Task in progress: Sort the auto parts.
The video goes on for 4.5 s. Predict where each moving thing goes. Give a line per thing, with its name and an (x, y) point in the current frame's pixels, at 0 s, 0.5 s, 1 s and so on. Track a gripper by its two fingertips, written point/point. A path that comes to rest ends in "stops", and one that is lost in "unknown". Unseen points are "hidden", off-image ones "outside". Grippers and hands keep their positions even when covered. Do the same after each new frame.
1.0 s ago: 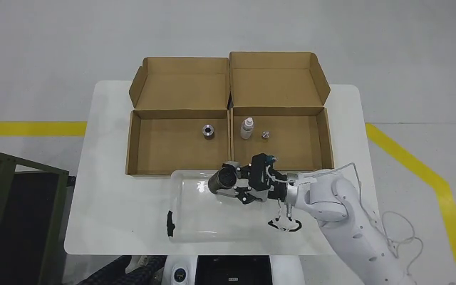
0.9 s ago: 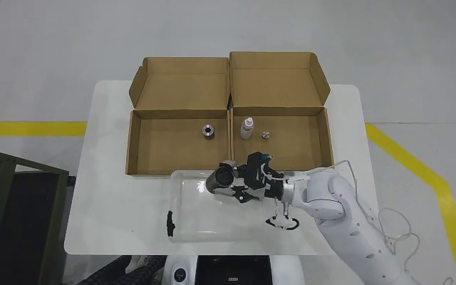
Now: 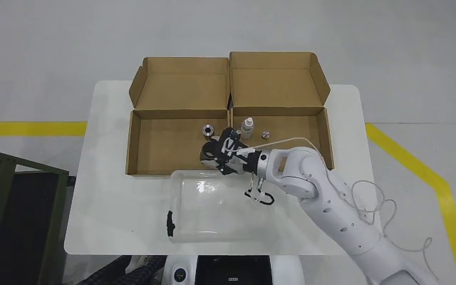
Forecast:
robot's right gripper: (203, 161)/(211, 143) (203, 153)/(211, 136) (205, 152)/(213, 136) (204, 154)/(212, 139) (201, 156)/(211, 137) (201, 161)/(215, 130) (235, 173)/(263, 129) (282, 177)/(321, 142) (309, 184)/(351, 155) (309, 184)/(351, 155)

